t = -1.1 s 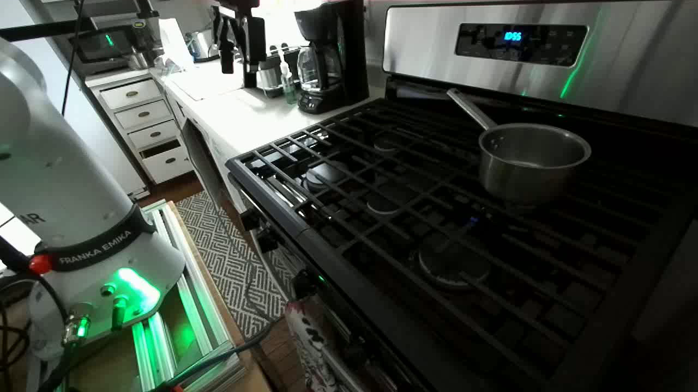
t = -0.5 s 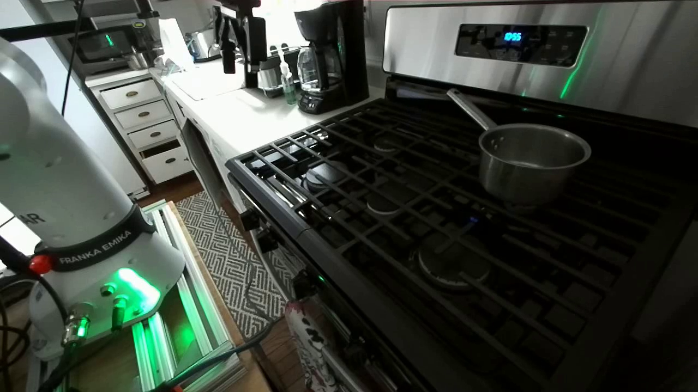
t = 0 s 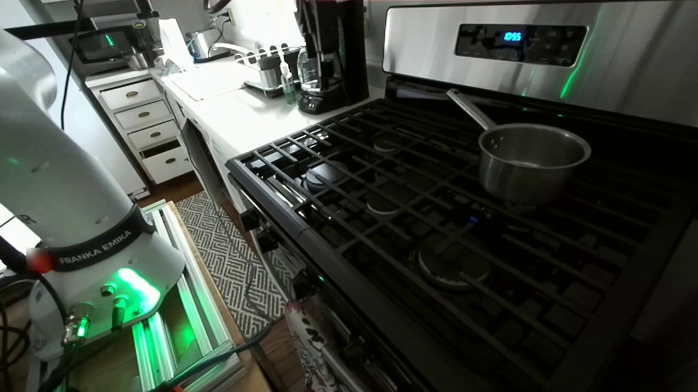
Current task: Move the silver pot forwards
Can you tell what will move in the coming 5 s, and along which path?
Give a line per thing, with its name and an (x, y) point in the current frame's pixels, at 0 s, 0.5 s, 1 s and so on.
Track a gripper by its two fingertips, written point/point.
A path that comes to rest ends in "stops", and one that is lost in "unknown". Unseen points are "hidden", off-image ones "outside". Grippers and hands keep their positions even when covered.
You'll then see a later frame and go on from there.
silver pot: (529, 159) (529, 159) (529, 159) (529, 159) (529, 159) (529, 159) (528, 160) (520, 167) (512, 174) (500, 184) (483, 199)
gripper: (326, 77)/(313, 60) (401, 91)/(395, 67) (415, 105)/(414, 79) (465, 154)/(471, 122) (496, 179)/(504, 145) (510, 185)/(518, 159) (512, 188)/(515, 180) (512, 189)/(513, 187) (503, 200)/(504, 197) (474, 214)/(476, 212) (456, 233)/(458, 230)

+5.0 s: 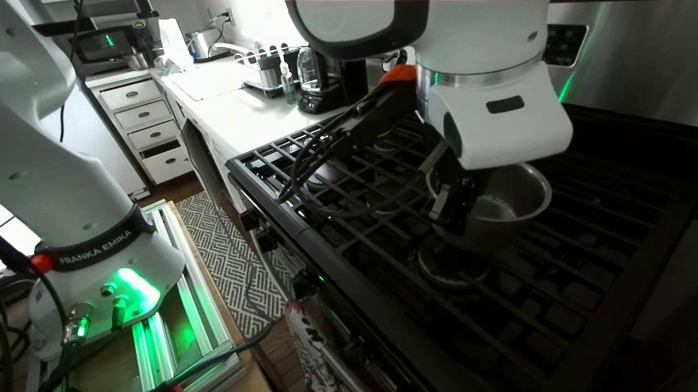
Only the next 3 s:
silver pot: (483, 199) (468, 211) (457, 220) stops
gripper: (456, 233)/(458, 230) (439, 244)/(441, 242) (426, 254)/(428, 251) (424, 255)/(427, 251) (422, 254)/(443, 223) (441, 229)/(470, 174) (443, 153)/(475, 105)

